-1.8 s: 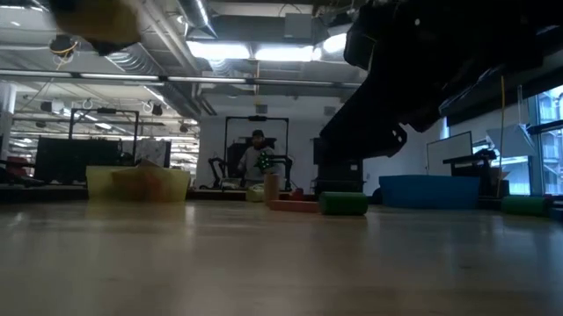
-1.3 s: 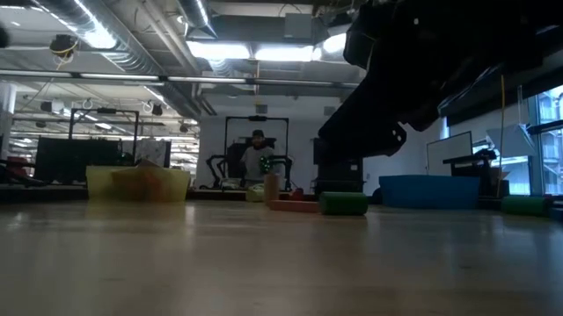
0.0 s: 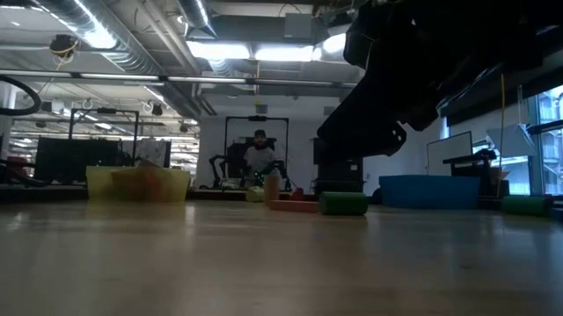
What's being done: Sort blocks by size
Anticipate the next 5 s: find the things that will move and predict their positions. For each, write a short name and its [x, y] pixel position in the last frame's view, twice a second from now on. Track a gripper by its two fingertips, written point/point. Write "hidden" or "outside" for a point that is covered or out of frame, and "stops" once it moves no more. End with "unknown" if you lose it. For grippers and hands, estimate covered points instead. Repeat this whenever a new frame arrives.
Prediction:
large green block: [343, 204] [343, 204] [343, 204] [343, 204] [343, 204] [346, 199] [336, 167] [307, 95] [295, 89] [290, 85] [288, 78]
robot's left gripper: outside outside [83, 67]/[64, 36] [149, 78]/[138, 63] [153, 96]/[141, 85] [168, 89]/[156, 78] [204, 80]/[189, 66] [270, 80]/[244, 92] [290, 70]/[265, 88] [289, 60]/[261, 78] [284, 63]/[270, 72]
robot's right gripper: [320, 140]/[321, 162] [320, 140]/[321, 162] [320, 144]/[326, 159] [345, 179]/[347, 173] [348, 216]/[346, 209] [342, 217]/[342, 213] [340, 185]/[340, 187] [295, 89]/[294, 104] [280, 91]/[279, 110] [266, 76]/[266, 97] [267, 71]/[266, 94]

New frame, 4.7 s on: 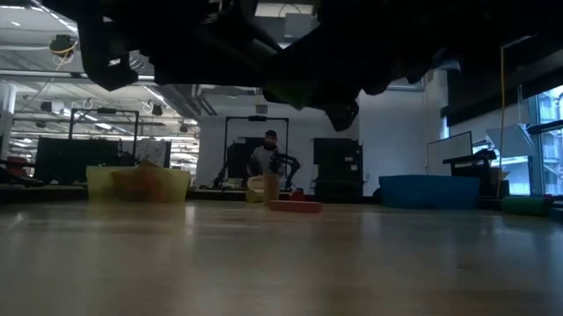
large green block: [289, 80] [288, 76] [236, 73] [130, 60] hidden hidden hidden hidden hidden hidden hidden
robot's left gripper: [287, 61]/[264, 75] [283, 63]/[270, 72] [250, 72]/[229, 79] [119, 43]/[88, 28] outside outside outside outside [179, 68]/[175, 56] [257, 100]/[269, 95] [268, 148]/[284, 146]
robot's right gripper: [266, 75]/[265, 96] [266, 63]/[264, 91] [305, 24]/[286, 84] [295, 47]/[287, 96] [288, 55]/[285, 99] [287, 58]/[285, 100] [288, 61]/[286, 103] [290, 66]/[288, 107] [295, 105]/[300, 131] [338, 177]/[343, 177] [349, 188]/[352, 184]

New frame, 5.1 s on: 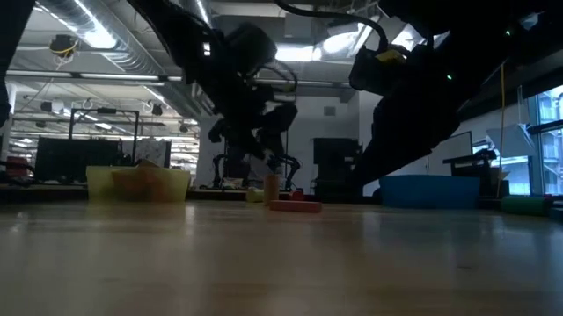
tan wooden cylinder: [272, 190] [272, 190] [259, 197] [254, 197] [251, 197] [248, 198] [239, 164] [191, 78] [69, 15] hidden hidden
robot's left gripper: [265, 155]/[282, 154] [262, 172]/[279, 172] [265, 184]/[281, 185] [252, 168]/[255, 174] [251, 183]/[249, 188] [247, 201]/[247, 205] [249, 183]/[249, 184] [212, 86]/[209, 76] [9, 11]/outside outside outside
robot's right gripper: [348, 187]/[353, 185] [348, 187]/[352, 185] [347, 186]/[352, 184] [347, 186]/[352, 184] [346, 185]/[351, 184] [346, 185]/[351, 184] [346, 186]/[352, 184] [339, 177]/[345, 180] stops

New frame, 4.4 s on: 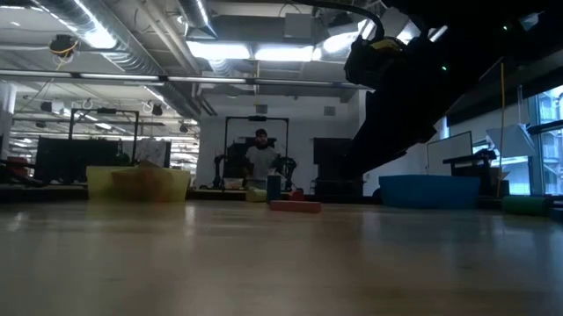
robot's left gripper: outside outside outside outside [164, 40]/[154, 16] [237, 63]/[248, 55] [258, 126]/[273, 124] [268, 167]/[283, 166] [267, 176]/[282, 176] [267, 185]/[282, 185] [269, 189]/[280, 190]
robot's right gripper: [337, 176]/[343, 179] [338, 176]/[344, 179] [338, 177]/[344, 179] [338, 177]/[344, 179] [337, 177]/[342, 177] [354, 191]/[357, 190] [365, 201]/[370, 200] [382, 222]/[391, 218] stops

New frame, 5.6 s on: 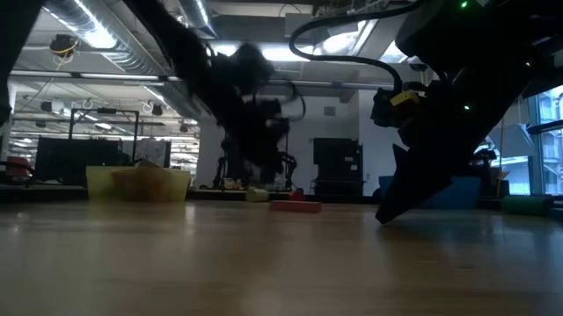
dark blue block: [267, 169] [245, 90] [138, 73] hidden hidden hidden hidden hidden hidden hidden hidden
robot's left gripper: [274, 170]/[281, 171] [260, 90]/[264, 85] [168, 84]/[166, 76] [20, 66]/[6, 48] outside outside outside [89, 51]/[80, 27] [195, 64]/[201, 54] [237, 112]/[249, 111] [252, 167]/[265, 168]
robot's right gripper: [380, 222]/[389, 219] [374, 217]/[383, 215] [333, 175]/[342, 183] [298, 116]/[306, 133] [297, 114]/[304, 130] [297, 114]/[304, 130] [297, 115]/[304, 130] [297, 116]/[304, 129] [309, 102]/[316, 115] [346, 147]/[358, 146] [350, 151]/[362, 149]

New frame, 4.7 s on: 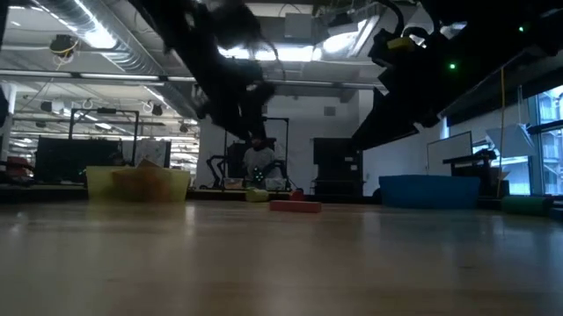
pale yellow-green block: [257, 196] [257, 196] [257, 196] [256, 196] [260, 173] [243, 105] [164, 49] [31, 32] hidden hidden hidden
robot's left gripper: [249, 138]/[262, 138] [251, 176]/[264, 177] [252, 190]/[264, 191] [250, 200]/[258, 201] [256, 178]/[263, 179] [253, 106]/[258, 104] [188, 51]/[185, 40] outside outside outside outside
robot's right gripper: [348, 150]/[361, 148] [350, 152]/[362, 150] [353, 155]/[364, 152] [354, 156]/[365, 153] [358, 161]/[368, 157] [356, 160]/[366, 157] [355, 159]/[364, 156] [349, 152]/[359, 152] [341, 143]/[353, 147] stops

